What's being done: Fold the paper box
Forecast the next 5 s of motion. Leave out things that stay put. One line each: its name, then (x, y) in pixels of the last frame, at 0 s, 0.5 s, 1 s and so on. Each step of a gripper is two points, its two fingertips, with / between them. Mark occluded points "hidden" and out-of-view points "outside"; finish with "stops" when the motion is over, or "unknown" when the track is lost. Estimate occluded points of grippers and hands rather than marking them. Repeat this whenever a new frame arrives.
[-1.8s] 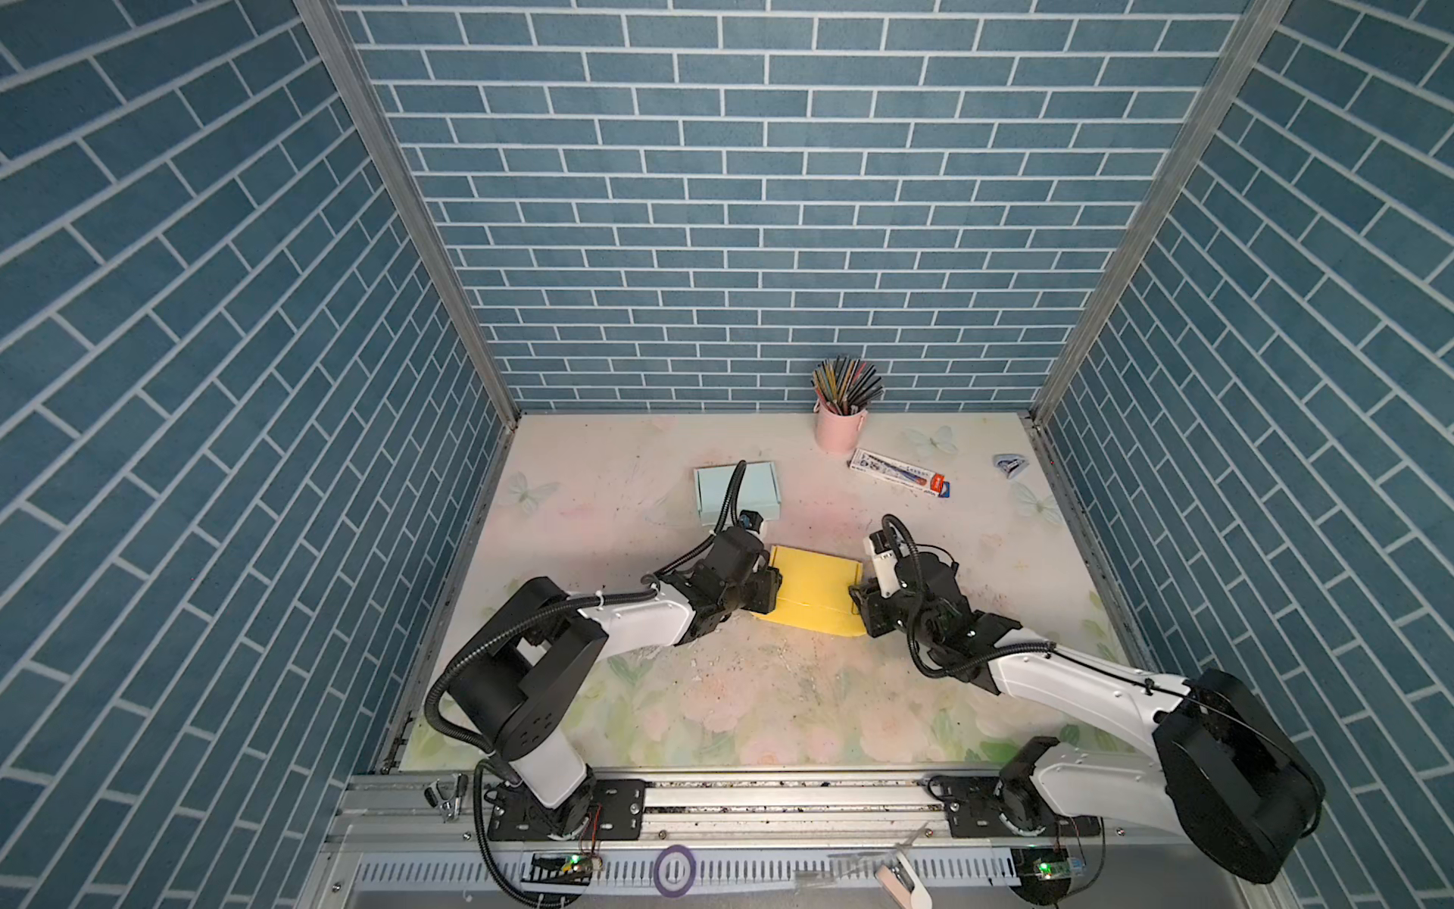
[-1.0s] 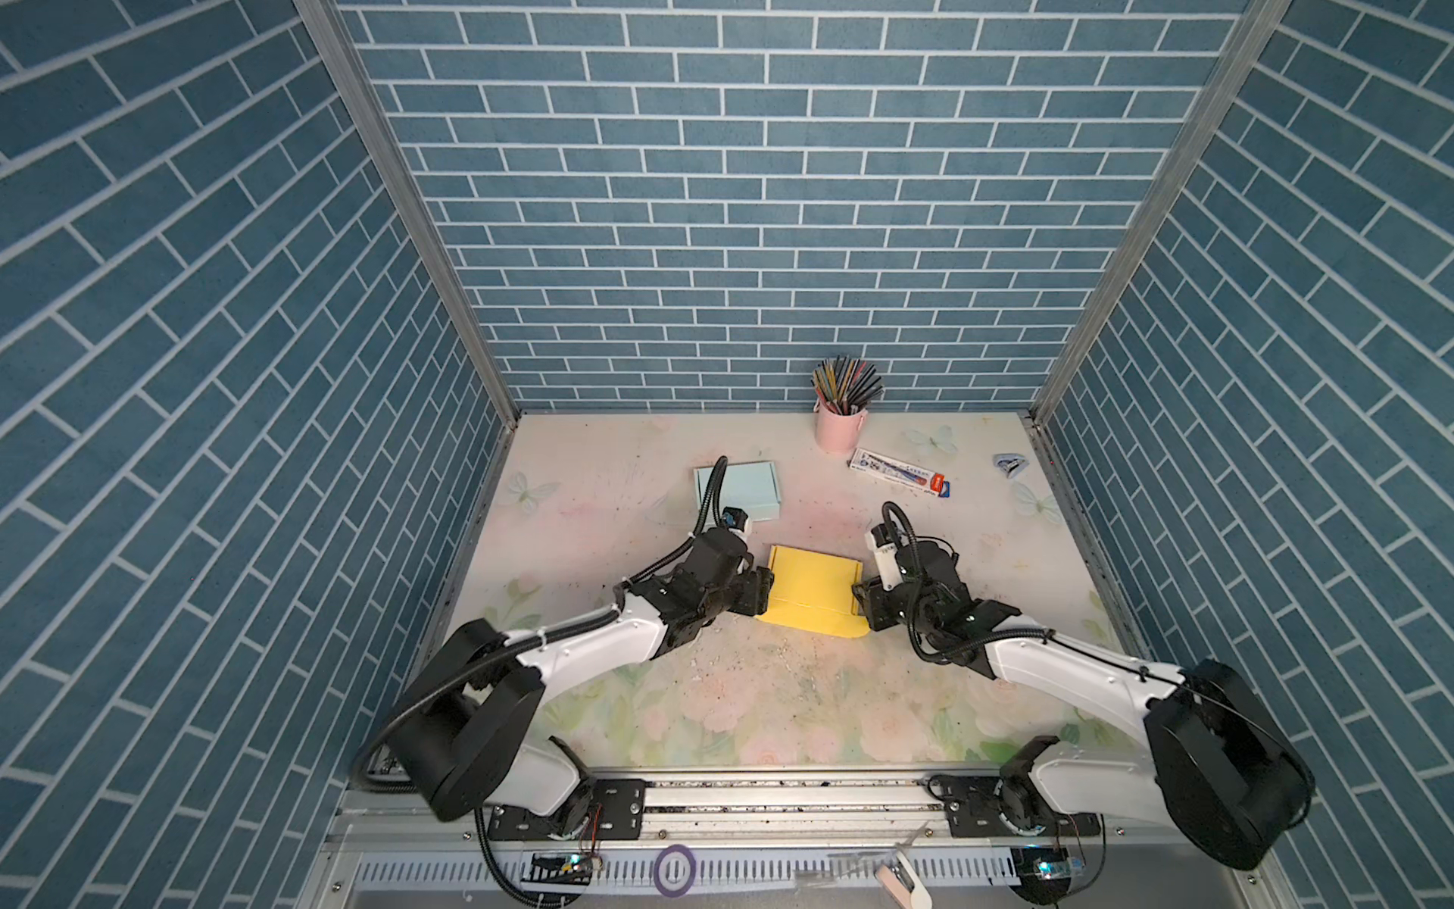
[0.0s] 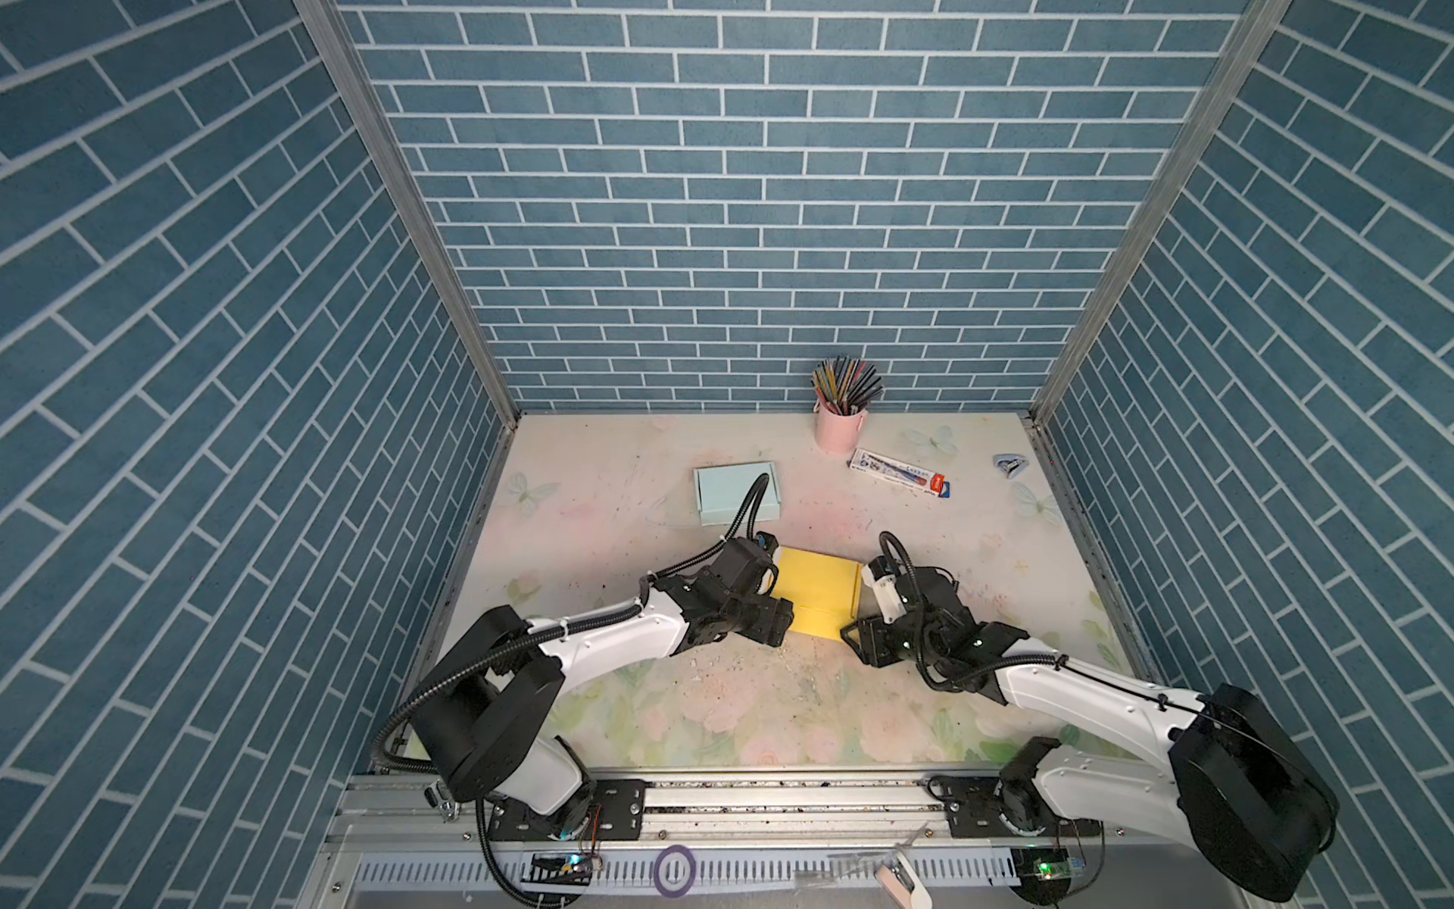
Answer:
robot's left gripper: (751, 603)/(791, 618) (758, 613)/(797, 627) (765, 616)/(800, 628) (767, 615)/(790, 621) (769, 611)/(787, 616) (767, 613)/(785, 619) (771, 615)/(788, 620) (757, 607)/(787, 616) (769, 541)/(799, 551) stops
robot's right gripper: (842, 634)/(865, 628) (834, 635)/(856, 630) (833, 631)/(854, 627) (836, 631)/(856, 627) (839, 631)/(856, 628) (839, 626)/(856, 623) (843, 624)/(860, 622) (844, 621)/(861, 619) (844, 619)/(860, 617) (848, 616)/(861, 614) (855, 601)/(871, 601)

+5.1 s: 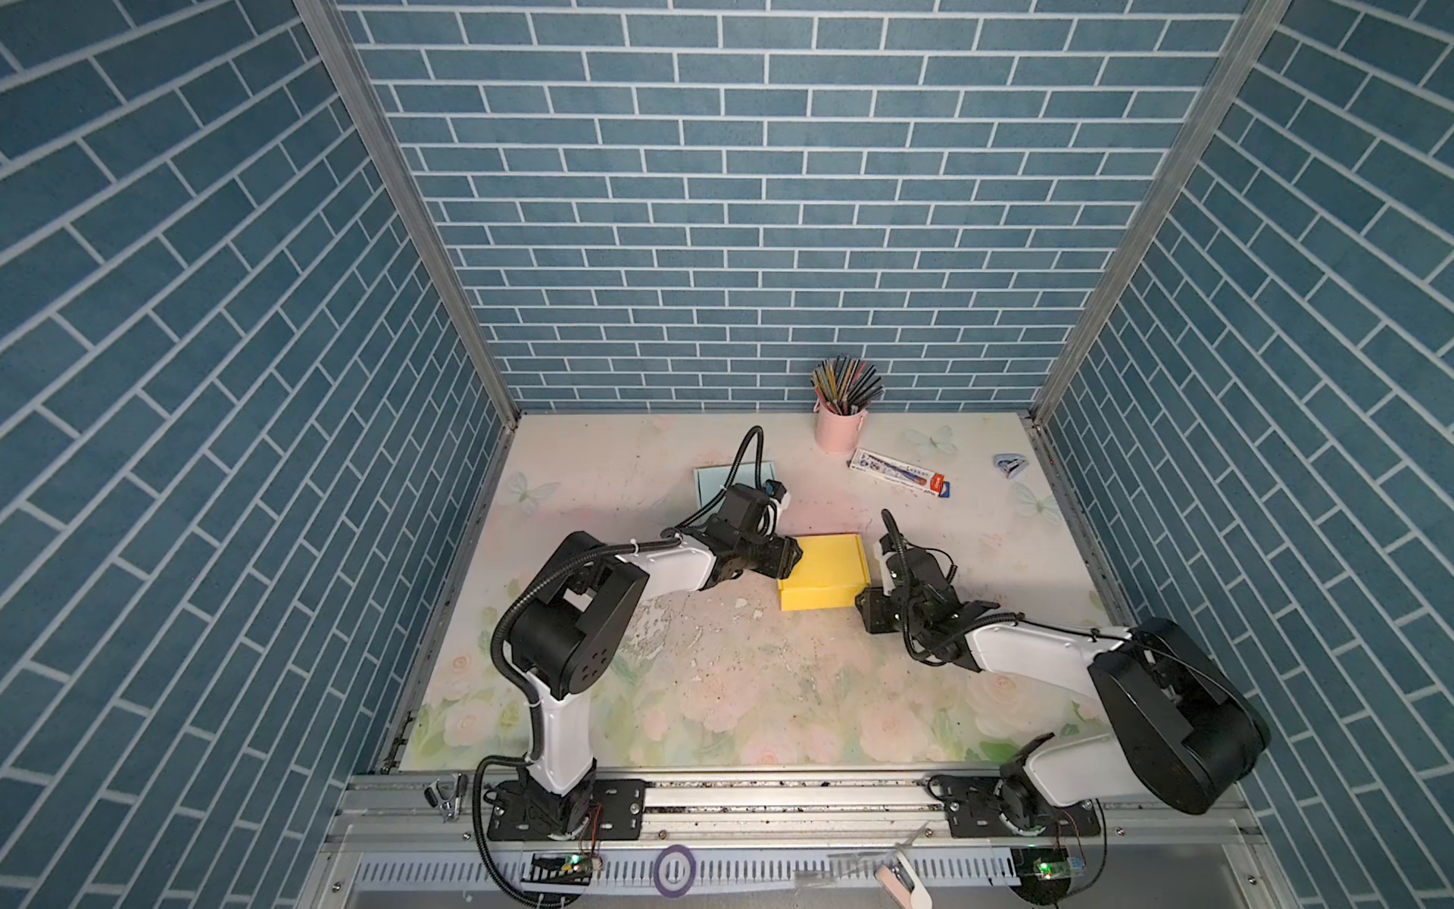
yellow paper box: (825, 570) (825, 593) (824, 593) (829, 595) (829, 591) (821, 589) (817, 587) (817, 588) (816, 588) (791, 587) (760, 585)
robot's left gripper: (774, 547)/(800, 556) (764, 574)/(799, 583) (793, 533)/(829, 549) (818, 562)/(845, 575) (830, 558)/(852, 570) (820, 563)/(847, 575) (781, 542)/(815, 557) (767, 623)/(792, 632) (776, 618)/(802, 625) (754, 607)/(778, 609) (714, 599)/(738, 598)
robot's right gripper: (858, 600)/(876, 599) (885, 608)/(897, 609) (886, 626)/(887, 626) (868, 628)/(869, 628) (857, 617)/(858, 617) (841, 624)/(844, 624) (861, 604)/(875, 602) (841, 553)/(870, 551) (832, 572)/(865, 570) (810, 592)/(838, 586) (775, 599)/(802, 591)

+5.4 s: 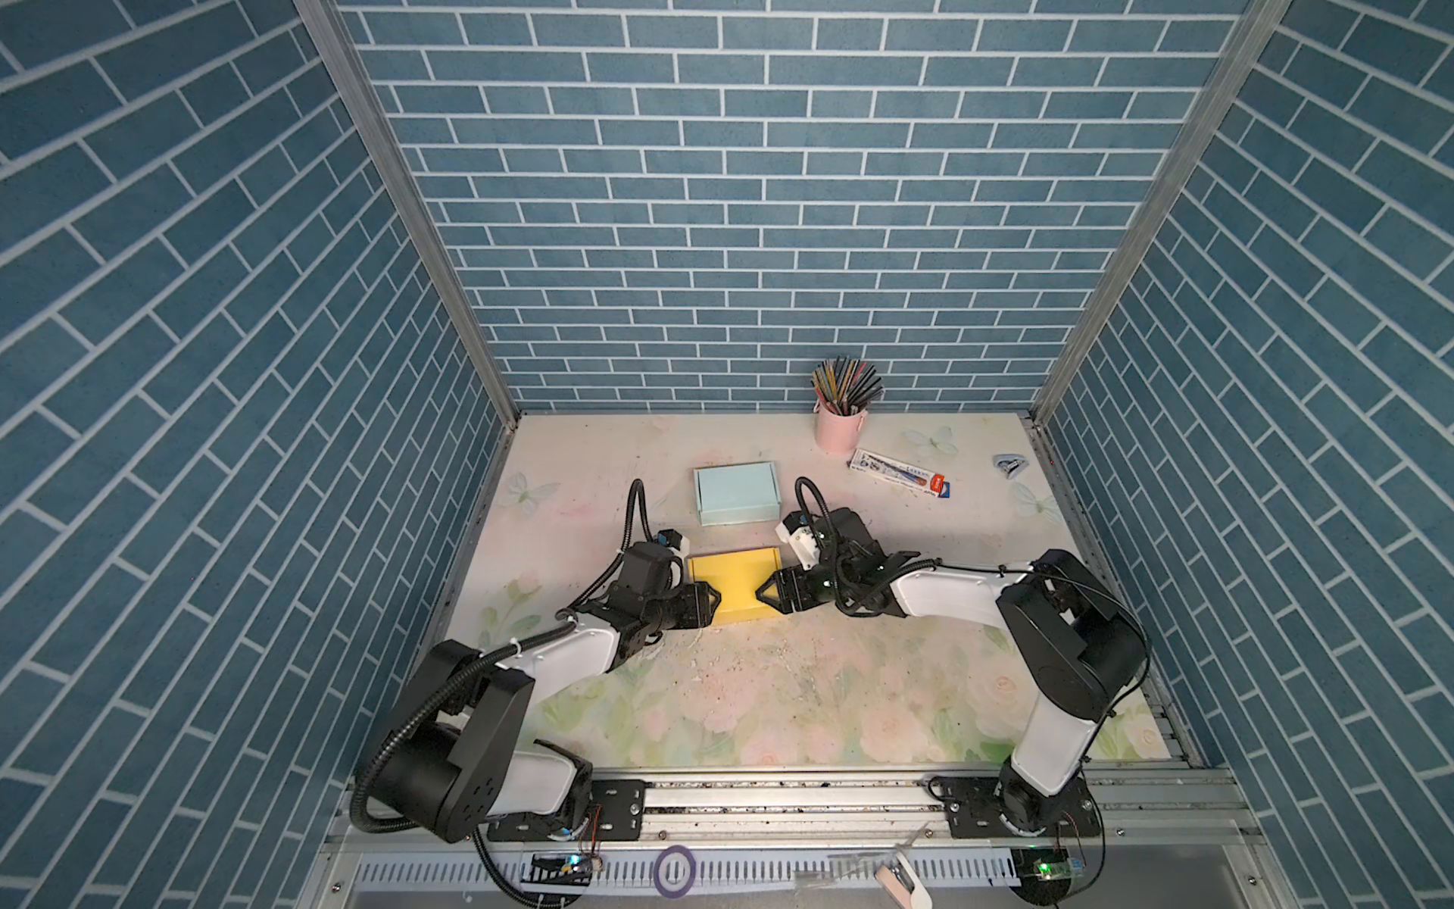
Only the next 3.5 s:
robot's left gripper: (693, 599)/(719, 597) (653, 595)/(703, 592) (561, 580)/(624, 570) (542, 574)/(601, 569) (540, 553)/(599, 545) (552, 547)/(607, 541) (562, 538)/(616, 535) (562, 538)/(617, 535)
robot's right gripper: (757, 595)/(783, 587) (780, 588)/(821, 576) (921, 540)/(979, 544) (1003, 549)/(1063, 571) (994, 546)/(1051, 566) (987, 541)/(1043, 557) (982, 531)/(1038, 545) (983, 531)/(1039, 546)

